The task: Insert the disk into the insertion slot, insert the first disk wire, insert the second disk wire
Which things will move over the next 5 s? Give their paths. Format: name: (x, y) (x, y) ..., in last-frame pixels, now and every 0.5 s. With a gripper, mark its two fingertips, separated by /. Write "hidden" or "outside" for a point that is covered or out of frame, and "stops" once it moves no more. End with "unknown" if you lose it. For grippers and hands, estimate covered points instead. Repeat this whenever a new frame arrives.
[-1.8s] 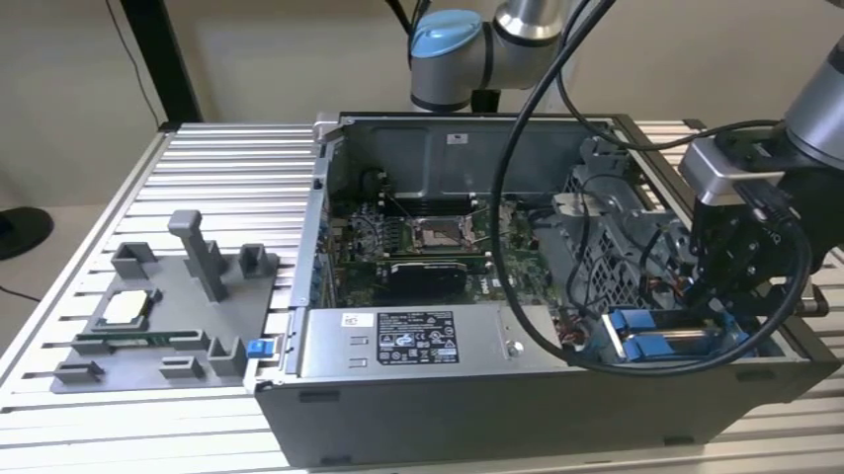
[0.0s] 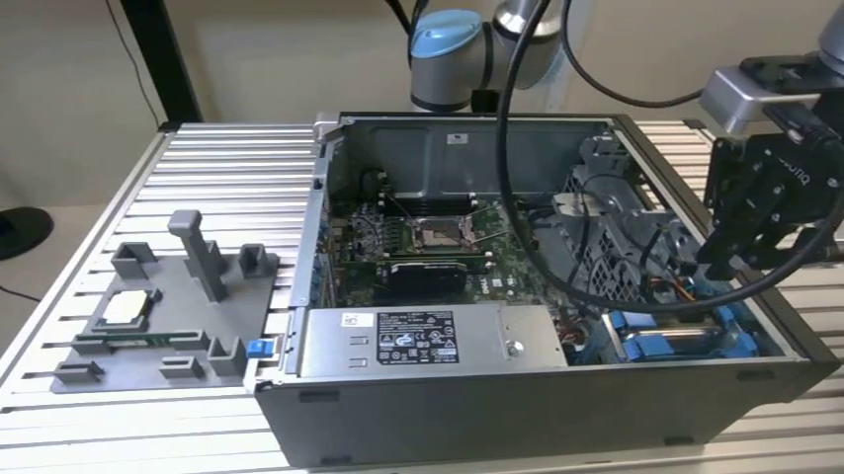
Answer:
gripper: (694, 221)/(748, 296) (691, 215)/(743, 286) (693, 219)/(748, 288) (689, 221)/(742, 289) (684, 218)/(734, 285) (681, 216)/(730, 282) (683, 216)/(730, 280) (681, 216)/(728, 280) stops

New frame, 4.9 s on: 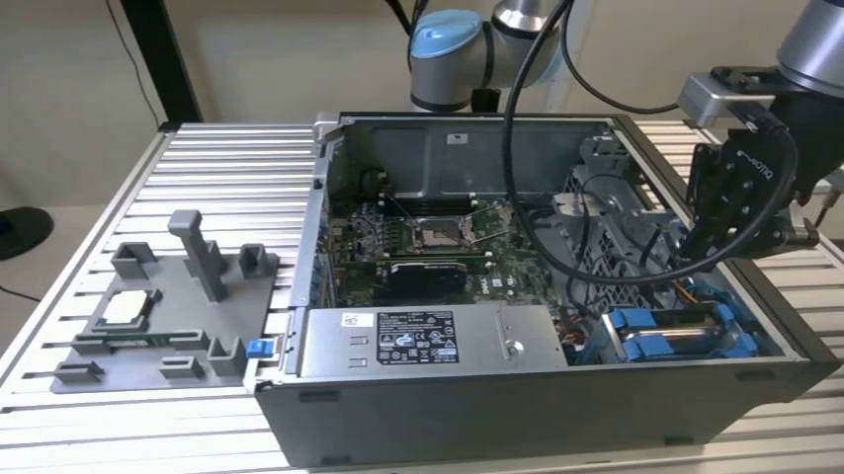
gripper: (678, 222)/(723, 285) (678, 222)/(723, 286) (691, 261)/(691, 261) (693, 256)/(693, 256) (696, 252)/(696, 252) (699, 254)/(699, 254) (701, 262)/(701, 262) (696, 269)/(696, 269) (692, 278)/(692, 278) (692, 285)/(692, 285) (691, 287)/(691, 287)

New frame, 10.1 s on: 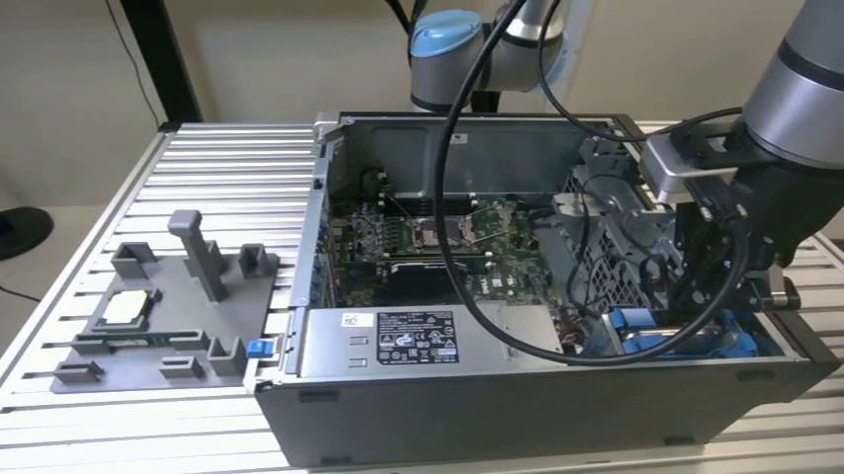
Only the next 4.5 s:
gripper: (684, 300)/(684, 300) (684, 301)/(684, 301) (681, 304)/(681, 304) (680, 306)/(680, 306) (667, 260)/(710, 339) (677, 244)/(724, 324) (689, 227)/(740, 307) (700, 209)/(756, 290) stops

